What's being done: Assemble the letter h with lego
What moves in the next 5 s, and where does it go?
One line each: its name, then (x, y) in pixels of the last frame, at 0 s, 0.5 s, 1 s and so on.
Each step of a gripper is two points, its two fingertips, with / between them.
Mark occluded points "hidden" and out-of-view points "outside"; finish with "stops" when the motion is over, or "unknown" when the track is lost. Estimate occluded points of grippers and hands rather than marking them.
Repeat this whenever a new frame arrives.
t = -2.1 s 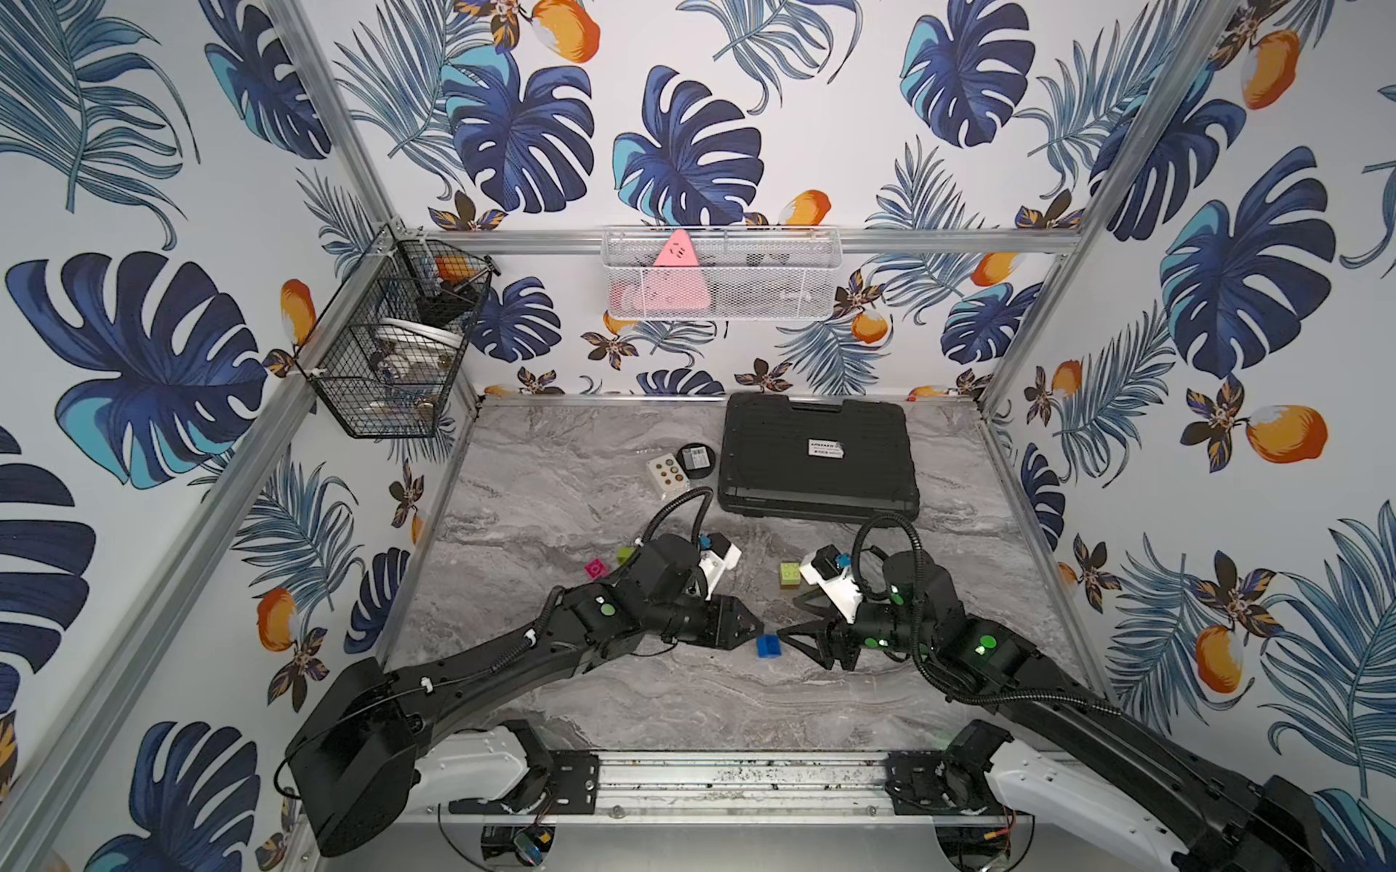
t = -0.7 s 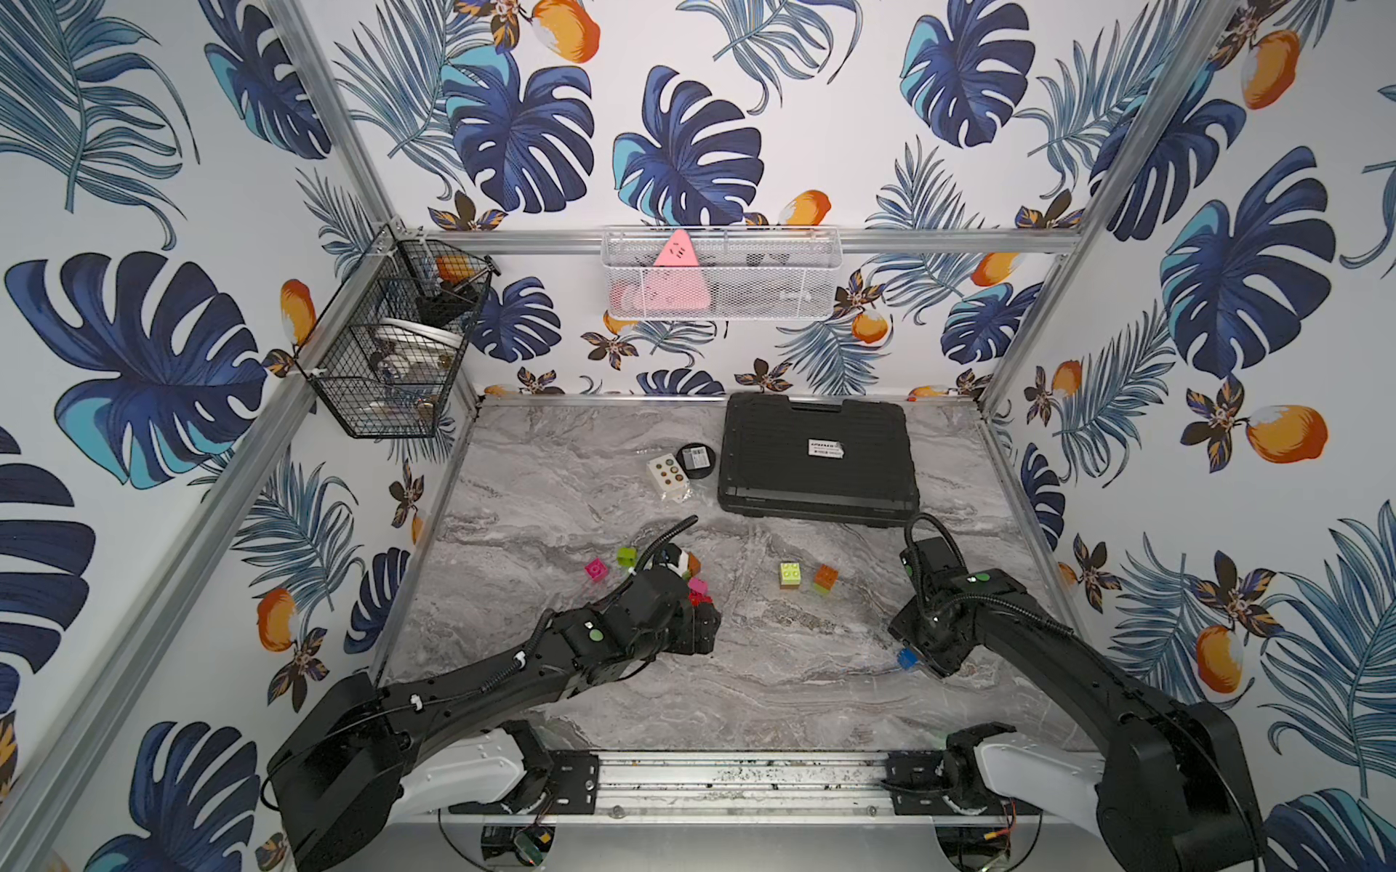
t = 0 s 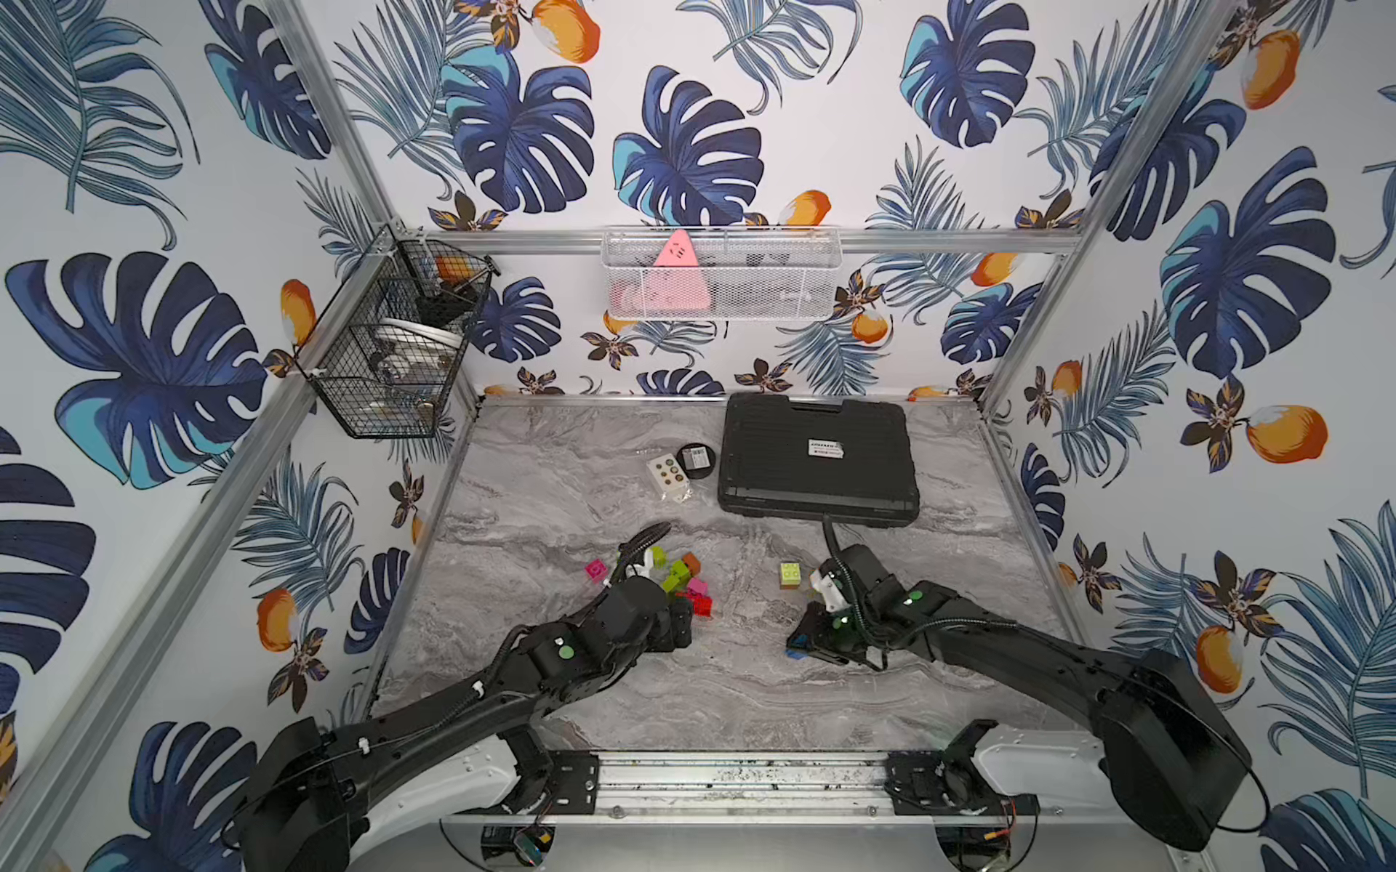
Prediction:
dark blue square lego brick: (796, 647) (773, 651) (777, 653) (780, 652) (783, 648) (787, 652) (777, 672) (773, 676) (772, 676) (772, 676) hidden
left gripper: (685, 641)/(689, 615) (671, 645)/(675, 621) (677, 646)/(681, 621) (699, 653)/(695, 624) (734, 666)/(708, 630) (783, 713)/(742, 658) (783, 702)/(752, 662) (781, 695)/(757, 665) (779, 691)/(760, 668) (773, 699)/(759, 678) (771, 712)/(760, 692)
right gripper: (790, 639)/(805, 656) (763, 644)/(776, 661) (770, 643)/(781, 659) (775, 638)/(786, 654) (777, 637)/(787, 654) (777, 647)/(785, 665) (767, 666)/(782, 679) (766, 668)/(782, 682) (766, 667)/(784, 683) (786, 639)/(811, 659) (822, 600)/(857, 622)

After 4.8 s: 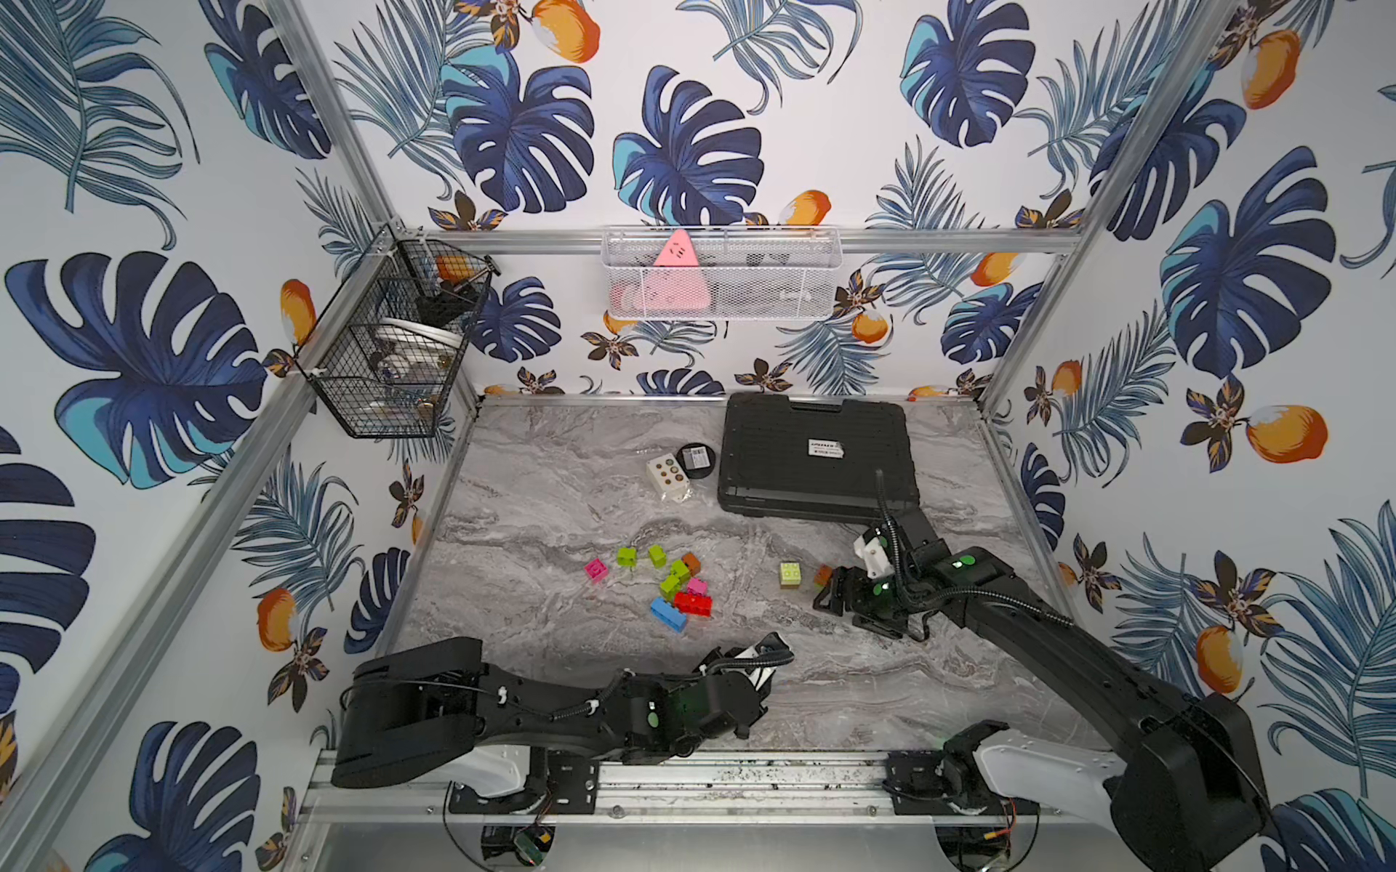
lime green lego brick: (657, 554) (657, 554) (657, 554) hidden hidden hidden hidden hidden (773, 613) (773, 620) (768, 644)
left gripper: (766, 711)/(755, 691) (779, 713)/(768, 693) (762, 684)/(750, 664) (724, 631)/(706, 615) (681, 571)/(657, 560) (674, 565)/(652, 556) (670, 565)/(652, 556) (742, 596)/(746, 583) (777, 626)/(790, 613) (766, 622)/(778, 607) (713, 603)/(719, 582)
right gripper: (816, 599)/(851, 621) (831, 602)/(866, 623) (824, 600)/(859, 622) (815, 599)/(850, 618) (805, 597)/(840, 615) (807, 602)/(842, 619) (807, 606)/(844, 623) (783, 636)/(827, 672) (780, 633)/(821, 661) (774, 631)/(797, 619) (762, 646)/(783, 652)

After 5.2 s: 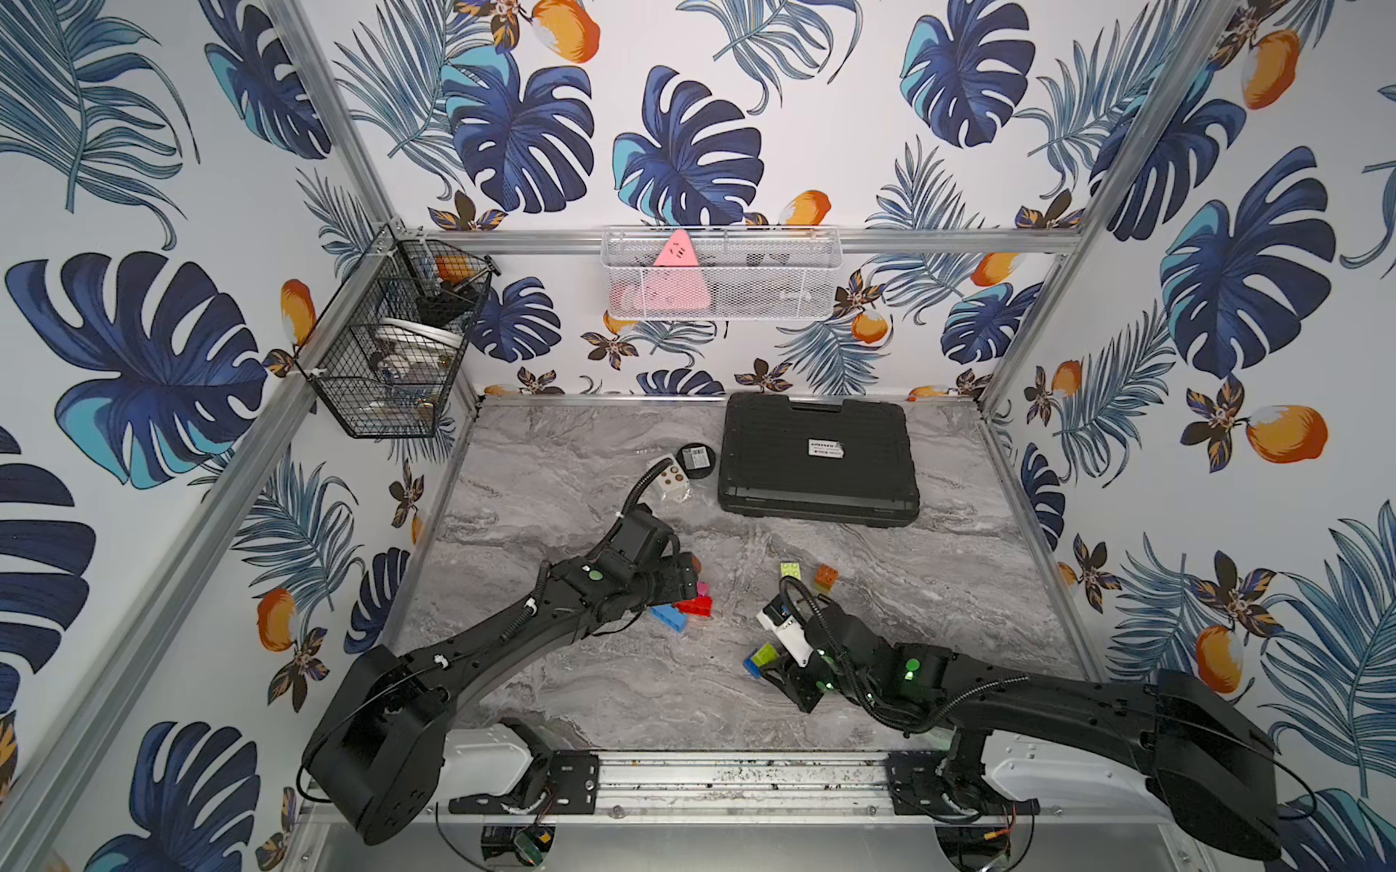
left gripper: (691, 595)/(696, 571) (688, 598)/(692, 573) (684, 601)/(689, 576) (681, 604)/(685, 578) (682, 605)/(686, 579) (678, 607)/(683, 581) (673, 608)/(677, 582) stops
right gripper: (757, 652)/(777, 665) (754, 653)/(773, 666) (751, 655)/(769, 668) (748, 656)/(766, 669) (742, 662)/(766, 684) (743, 663)/(767, 687) (746, 661)/(768, 683) (748, 664)/(769, 685) (752, 667)/(771, 689) (757, 674)/(774, 695) (749, 694)/(765, 716)

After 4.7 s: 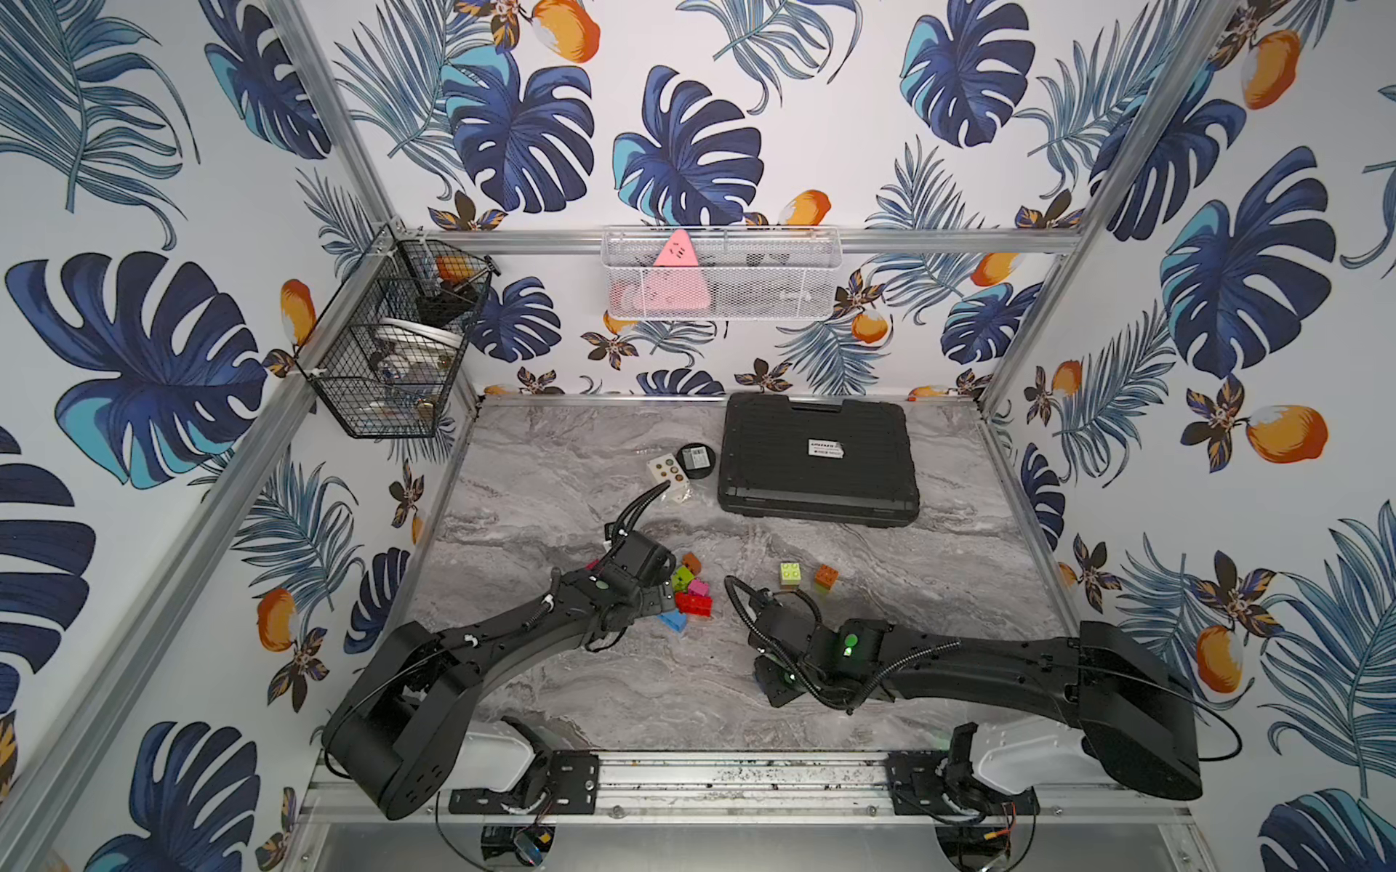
lime green lego brick: hidden hidden hidden hidden (753, 691) (748, 704) hidden hidden hidden hidden (766, 576)
right gripper: (757, 680)/(774, 702) (749, 703)/(765, 724) (758, 708)/(774, 731) (755, 697)/(772, 722) (748, 688)/(764, 707) (736, 699)/(754, 717) (717, 702)/(735, 724) (709, 683)/(726, 709) (745, 611)/(757, 635) (751, 578)/(762, 600) (748, 565)/(759, 585)

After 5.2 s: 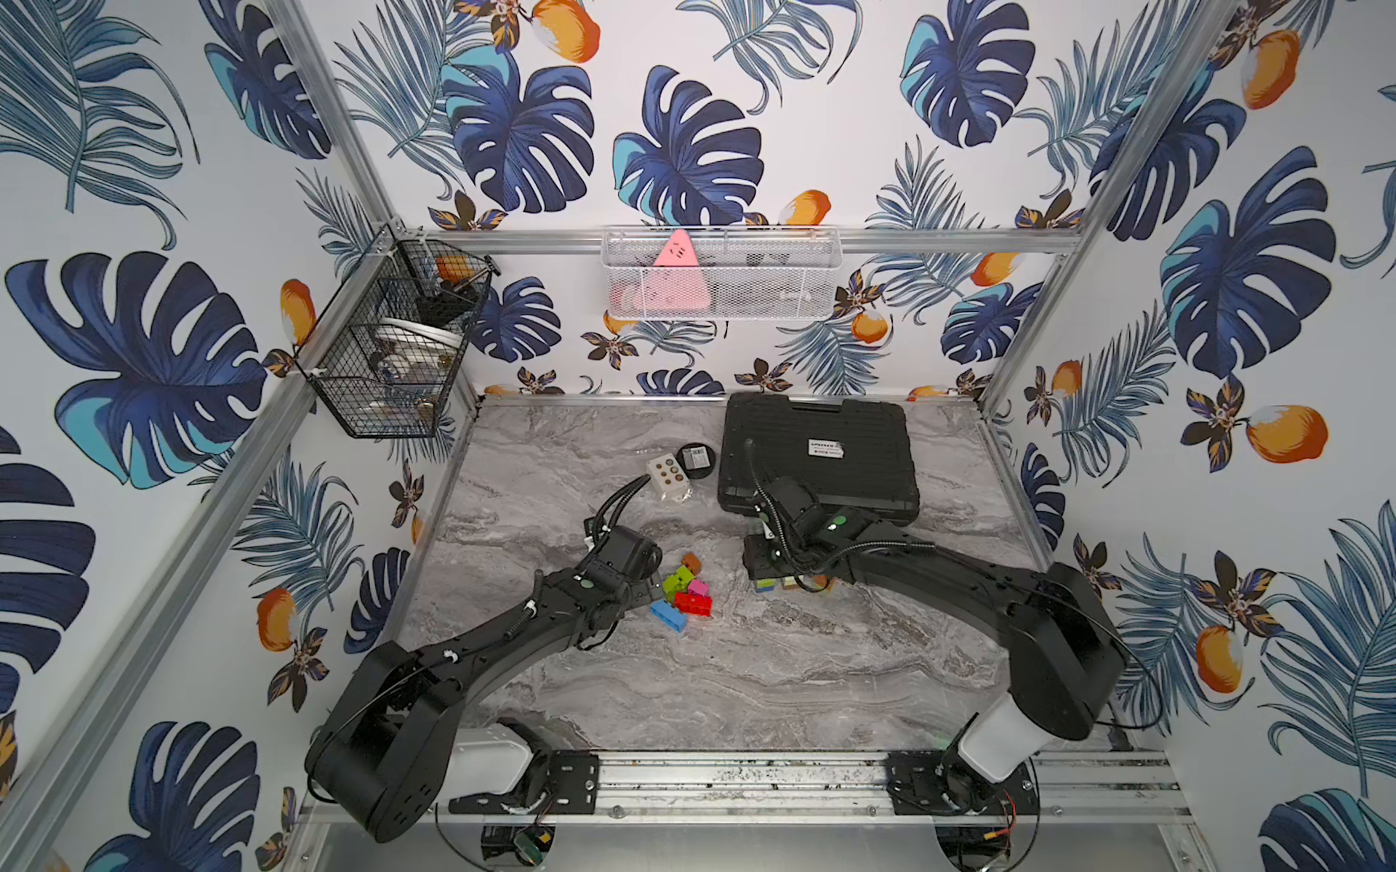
long light blue lego brick: (667, 615) (668, 616) (670, 621) hidden hidden (721, 605) (726, 610) hidden (783, 639) stops
left gripper: (650, 602)/(657, 580) (677, 619)/(689, 602) (665, 633)/(684, 618) (667, 632)/(682, 618) (696, 621)/(708, 604) (714, 615)/(727, 595) (710, 614)/(724, 592) (673, 599)/(678, 576) (648, 615)/(657, 593) stops
right gripper: (748, 560)/(759, 580) (772, 574)/(785, 600) (770, 578)/(783, 604) (762, 586)/(776, 612) (734, 608)/(753, 633) (716, 620)/(737, 642) (729, 618)/(743, 638) (771, 641)/(791, 657) (759, 580)/(772, 599) (750, 573)/(764, 593) (770, 587)/(785, 604)

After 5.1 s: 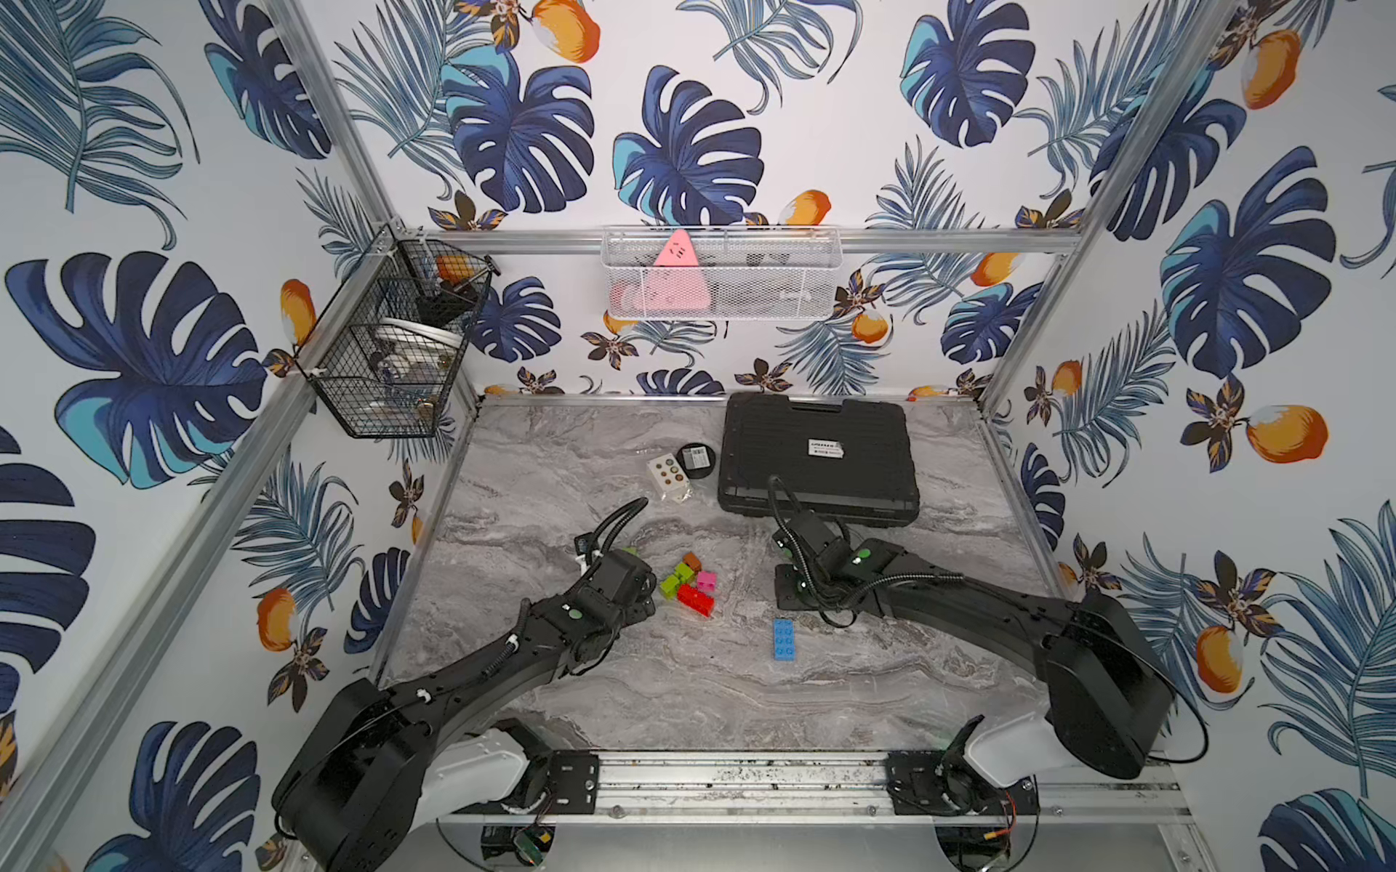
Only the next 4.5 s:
long light blue lego brick: (783, 639) (783, 639) (783, 639) (783, 639) (783, 639) hidden (785, 658) (787, 648) (793, 621) (798, 595)
right gripper: (777, 591)/(792, 608) (773, 627)/(793, 634) (767, 633)/(792, 640) (766, 638)/(792, 645) (764, 644)/(793, 651) (763, 648)/(793, 654) (768, 648)/(796, 651) (774, 635)/(801, 637) (779, 614)/(806, 615) (783, 593)/(811, 593)

